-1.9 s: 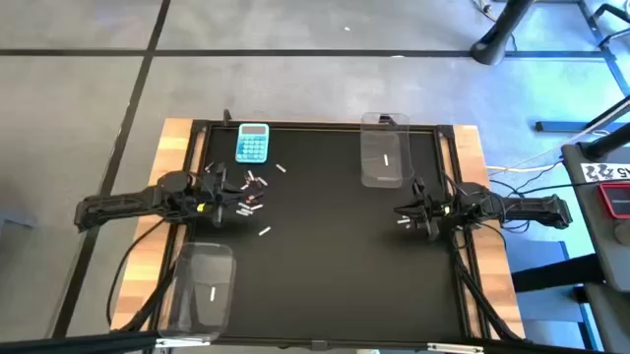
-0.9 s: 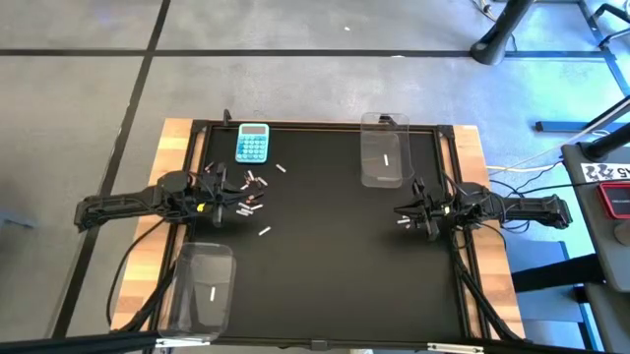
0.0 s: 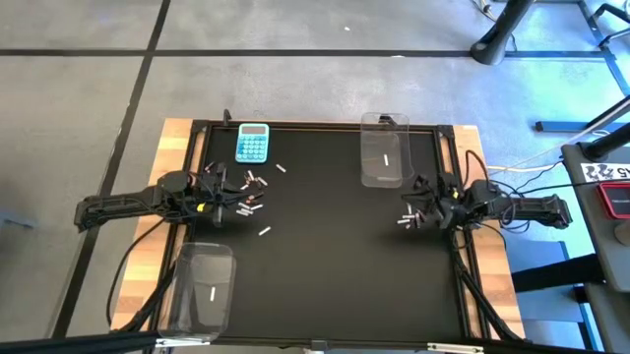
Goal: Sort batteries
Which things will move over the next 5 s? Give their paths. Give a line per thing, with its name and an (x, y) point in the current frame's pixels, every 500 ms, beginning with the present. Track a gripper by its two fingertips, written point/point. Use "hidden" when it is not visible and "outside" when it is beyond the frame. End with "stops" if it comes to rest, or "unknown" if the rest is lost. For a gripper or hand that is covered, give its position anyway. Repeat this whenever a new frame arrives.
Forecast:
right gripper: (401, 198)/(401, 196) (404, 204)/(404, 201) (408, 209)/(408, 206) (411, 215)/(411, 211) (408, 222)/(409, 208) (407, 225)/(408, 206) (402, 221)/(407, 202) (405, 219)/(407, 201) (409, 221)/(407, 202) (411, 221)/(407, 204) (409, 216)/(407, 208)

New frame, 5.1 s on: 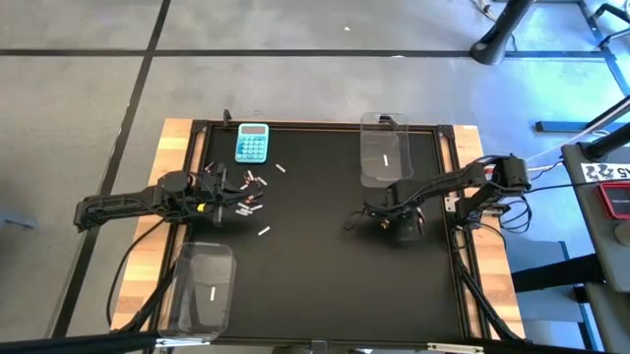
white battery: hidden hidden hidden hidden hidden hidden hidden (375, 167) (373, 175) (372, 179) (370, 183)
white battery: hidden (397, 216) (389, 225) (380, 236) (372, 248) (362, 260) (352, 271) (343, 282) (331, 293) (322, 303) (314, 314)
right gripper: (408, 214)/(407, 209) (392, 199)/(391, 195) (384, 162)/(385, 158) (381, 166)/(382, 162) (378, 167)/(380, 162) (377, 168)/(381, 158) (378, 160)/(380, 150) (358, 280)/(354, 268) (334, 303)/(332, 287) (326, 311)/(322, 297) (318, 319)/(313, 306)

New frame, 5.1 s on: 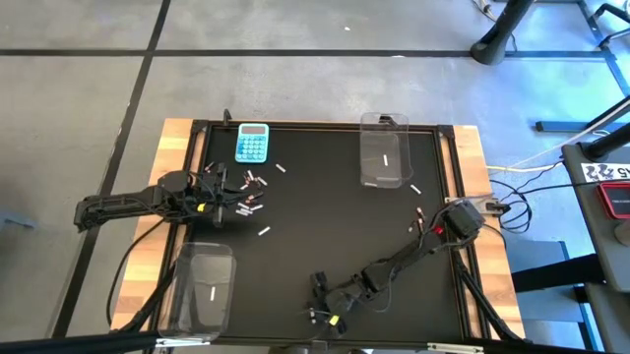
small black and copper battery: (412, 226) (412, 226) (412, 226) hidden hidden hidden (378, 224) (359, 230) (349, 222) (336, 219) (322, 217)
right gripper: (316, 321)/(311, 308) (326, 305)/(324, 301) (369, 274)/(368, 270) (407, 244)/(406, 240) (411, 232)/(408, 228) (408, 229)/(407, 225) (407, 231)/(405, 227) (381, 221)/(381, 217) (383, 158)/(385, 154) (381, 165)/(383, 161) (377, 169)/(381, 163)

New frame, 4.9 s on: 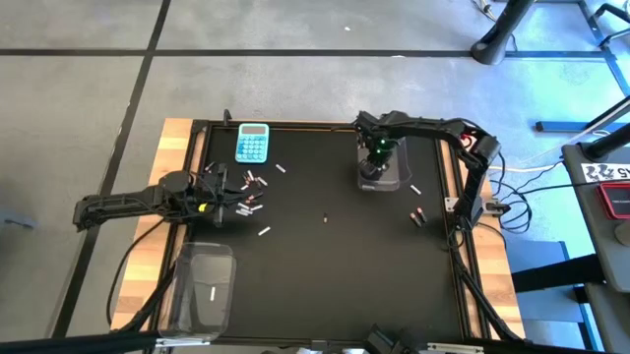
white battery: hidden (374, 168) (369, 172) (363, 176) (359, 172) (356, 170) stops
small black and copper battery: (325, 217) (313, 215) (302, 214) (291, 212) (282, 210) (274, 209) (266, 208) stops
right gripper: (378, 170)/(381, 165) (372, 164)/(381, 152) (393, 180)/(402, 167) (414, 196)/(423, 182) (401, 193)/(411, 179) (409, 197)/(418, 183) (410, 195)/(418, 184) (412, 192)/(416, 186) (413, 185)/(416, 181) (384, 159)/(387, 155) (372, 160)/(375, 156)

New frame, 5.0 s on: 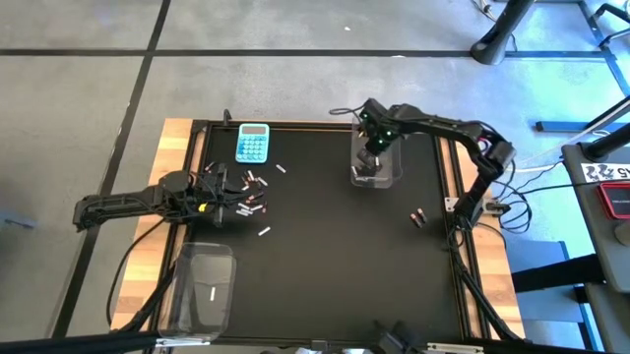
black and copper battery: (415, 220) (415, 220) (415, 220) (415, 220) (415, 220) hidden hidden hidden hidden hidden (356, 231)
right gripper: (372, 160)/(375, 156) (370, 164)/(373, 160) (374, 169)/(377, 162) (380, 174)/(383, 164) (389, 193)/(391, 181) (401, 238)/(401, 226) (403, 233)/(407, 220) (409, 226)/(416, 215) (411, 224)/(419, 216) (400, 225)/(404, 221) (370, 233)/(372, 229)

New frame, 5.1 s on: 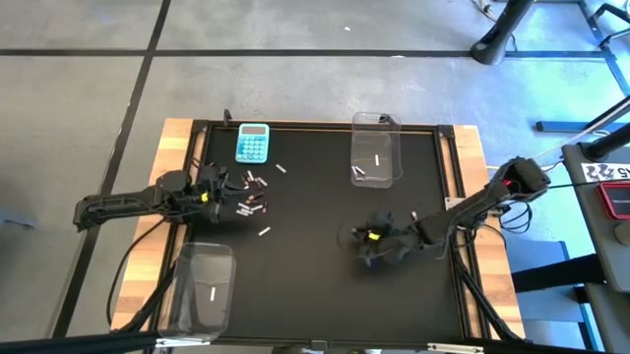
black and copper battery: (356, 231) (341, 234) (328, 246) (326, 241) (324, 236) (316, 241) (296, 251) (277, 261) hidden hidden hidden
black and copper battery: (415, 218) (411, 220) (406, 222) (397, 225) (387, 229) (374, 233) (361, 237) (347, 241) (331, 247) (313, 253) (295, 259)
left gripper: (247, 191)/(247, 194) (232, 191)/(231, 194) (255, 206)/(254, 208) (293, 220)/(290, 230) (321, 235)/(315, 253) (320, 238)/(318, 255) (299, 248)/(298, 260) (278, 258)/(278, 265) (261, 264)/(260, 271) (246, 267)/(245, 276) (230, 269)/(229, 281)
right gripper: (364, 235)/(365, 230) (340, 236)/(340, 231) (327, 249)/(327, 244) (324, 243)/(324, 239) (322, 238)/(322, 233) (323, 242)/(323, 237) (325, 250)/(325, 246) (327, 257)/(327, 254) (327, 261)/(327, 258) stops

